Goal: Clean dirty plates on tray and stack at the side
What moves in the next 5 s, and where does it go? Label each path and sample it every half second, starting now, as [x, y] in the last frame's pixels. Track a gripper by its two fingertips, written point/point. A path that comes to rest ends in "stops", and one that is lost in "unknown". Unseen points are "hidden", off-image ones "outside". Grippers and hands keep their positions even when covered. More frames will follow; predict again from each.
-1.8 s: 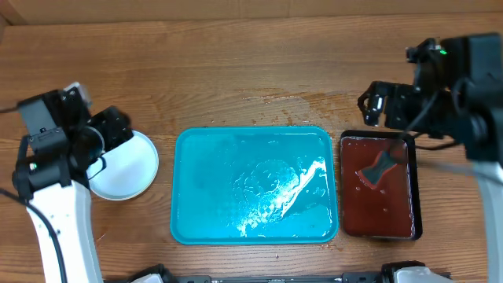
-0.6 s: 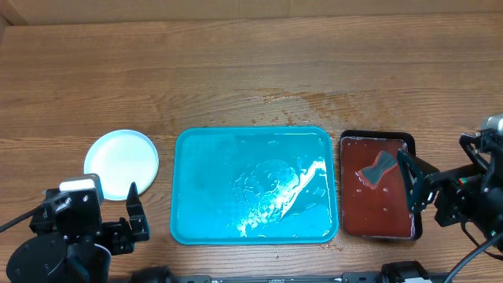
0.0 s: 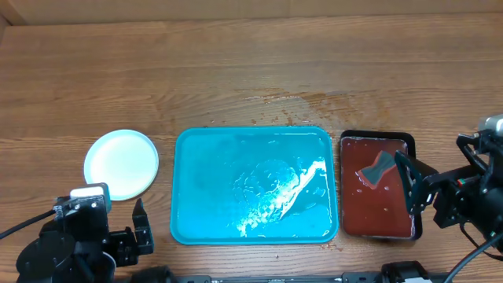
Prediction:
robot's right gripper: [397, 155]/[457, 139] [397, 155]/[457, 139] [396, 156]/[456, 140] [405, 199]/[467, 180] [383, 201]/[439, 180] [361, 180]/[411, 157] [352, 168]/[399, 146] [347, 167]/[391, 148] [350, 166]/[390, 156] [365, 159]/[402, 159] [367, 158]/[404, 159]

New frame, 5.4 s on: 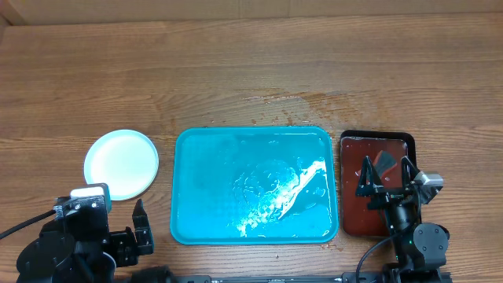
robot's left gripper: [81, 209]/[140, 202] [81, 209]/[140, 202] [68, 180]/[130, 173] [88, 135]/[152, 142] [123, 149]/[176, 159] [139, 152]/[188, 165] [149, 152]/[195, 165] [159, 160]/[200, 170] stops

